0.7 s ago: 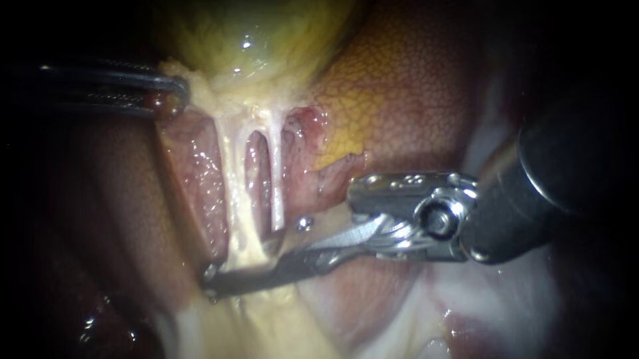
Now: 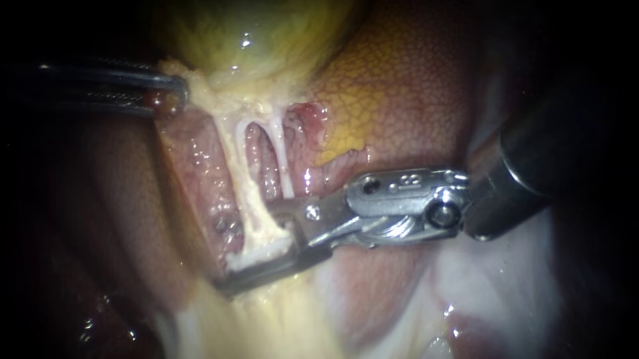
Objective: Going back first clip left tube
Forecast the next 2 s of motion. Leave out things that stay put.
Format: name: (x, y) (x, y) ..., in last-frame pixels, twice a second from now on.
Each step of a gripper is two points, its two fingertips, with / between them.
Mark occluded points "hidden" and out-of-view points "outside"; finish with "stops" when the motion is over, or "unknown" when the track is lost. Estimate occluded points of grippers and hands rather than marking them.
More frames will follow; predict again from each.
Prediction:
white surgical clip: (258, 253) (259, 252) (260, 251) (263, 254) (279, 266)
green gallbladder: (255, 43) (254, 43) (254, 43) (257, 45) (270, 53)
thick yellowish tube: (245, 189) (245, 189) (246, 189) (251, 192) (272, 200)
thin pale tube: (285, 179) (285, 179) (285, 179) (289, 182) (309, 191)
left gripper: (186, 85)/(181, 104) (185, 85)/(180, 104) (184, 85)/(179, 104) (193, 89)/(187, 108) (229, 103)/(222, 123)
right gripper: (220, 278)/(223, 290) (298, 235)/(306, 283) (367, 196)/(377, 273) (390, 177)/(397, 256) (393, 176)/(400, 255)

